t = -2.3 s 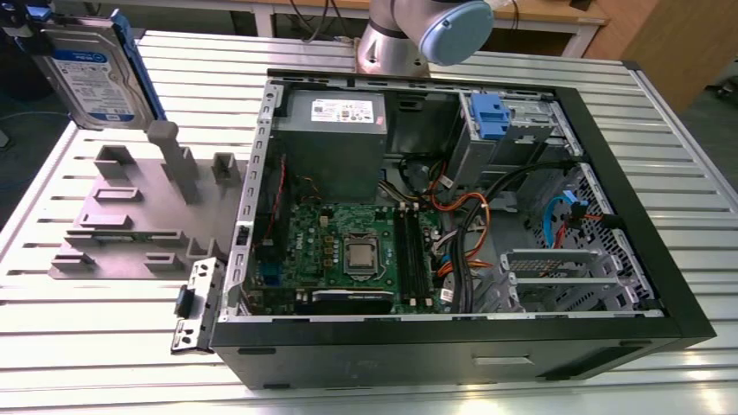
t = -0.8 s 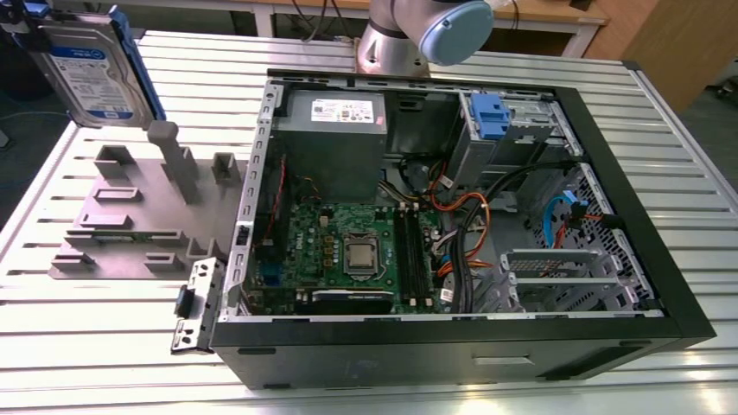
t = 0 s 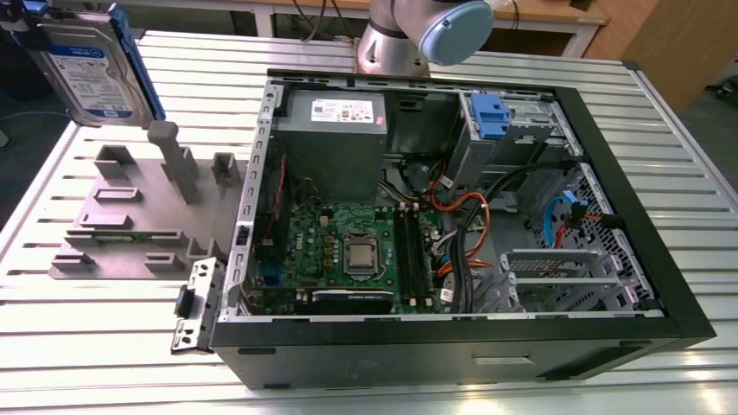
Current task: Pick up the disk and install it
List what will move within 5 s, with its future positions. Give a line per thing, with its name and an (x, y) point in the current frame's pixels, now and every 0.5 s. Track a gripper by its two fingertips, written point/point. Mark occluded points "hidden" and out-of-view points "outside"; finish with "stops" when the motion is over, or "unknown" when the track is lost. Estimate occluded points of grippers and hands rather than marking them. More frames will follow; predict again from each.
hard disk in blue caddy: (93, 68) (92, 67) (91, 65) (90, 63) (89, 61) (88, 60) (87, 59) stops
gripper: (55, 35)/(43, 49) (54, 35)/(42, 48) (53, 32)/(41, 45) (52, 30)/(39, 43) (50, 27)/(37, 40) (49, 25)/(36, 38) (48, 24)/(35, 37) (47, 23)/(34, 35) stops

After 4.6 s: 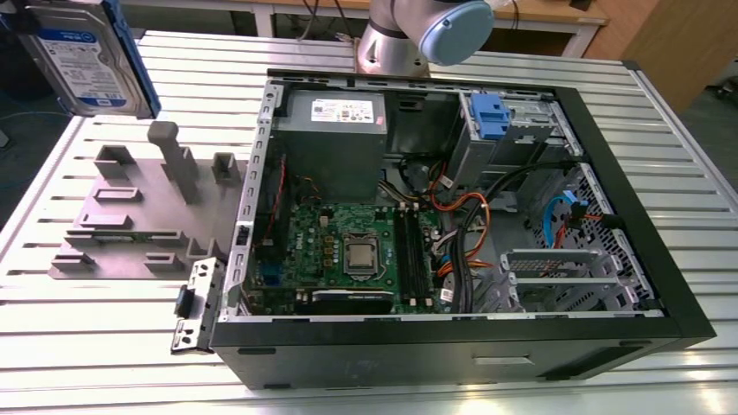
hard disk in blue caddy: (85, 55) (84, 54) (84, 53) (83, 52) (82, 50) (81, 49) (81, 47) (80, 47) (80, 45) stops
gripper: (45, 20)/(33, 33) (45, 18)/(32, 31) (44, 17)/(31, 30) (43, 16)/(30, 28) (42, 14)/(29, 27) (41, 12)/(28, 25) (40, 11)/(27, 23) (39, 9)/(26, 22) (38, 8)/(25, 21) (37, 6)/(24, 19) (35, 2)/(21, 15)

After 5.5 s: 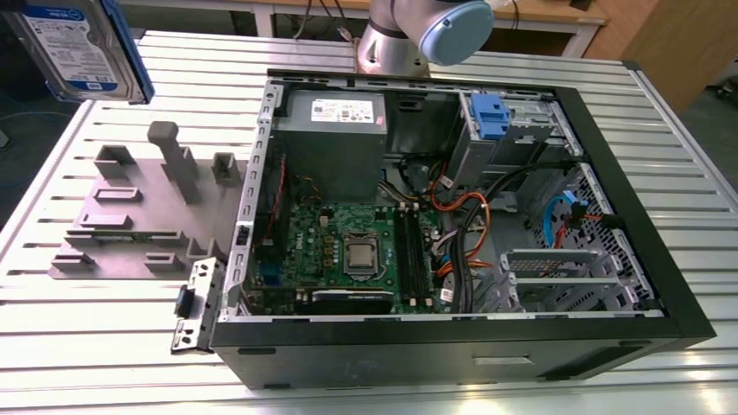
hard disk in blue caddy: (75, 37) (73, 33) (72, 30) (71, 27) (69, 25) (68, 22) (67, 20) (66, 18) (65, 16) stops
gripper: outside/(18, 9) outside/(13, 2) outside outside outside outside outside outside outside outside outside

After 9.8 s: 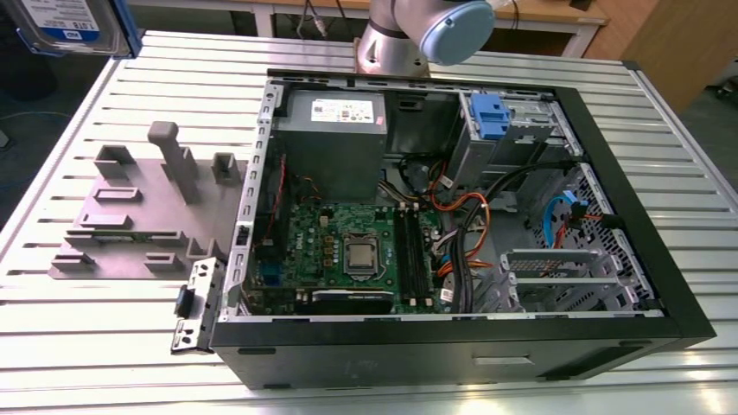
hard disk in blue caddy: (69, 9) (71, 9) (74, 9) (78, 9) (81, 9) (85, 9) (87, 9) stops

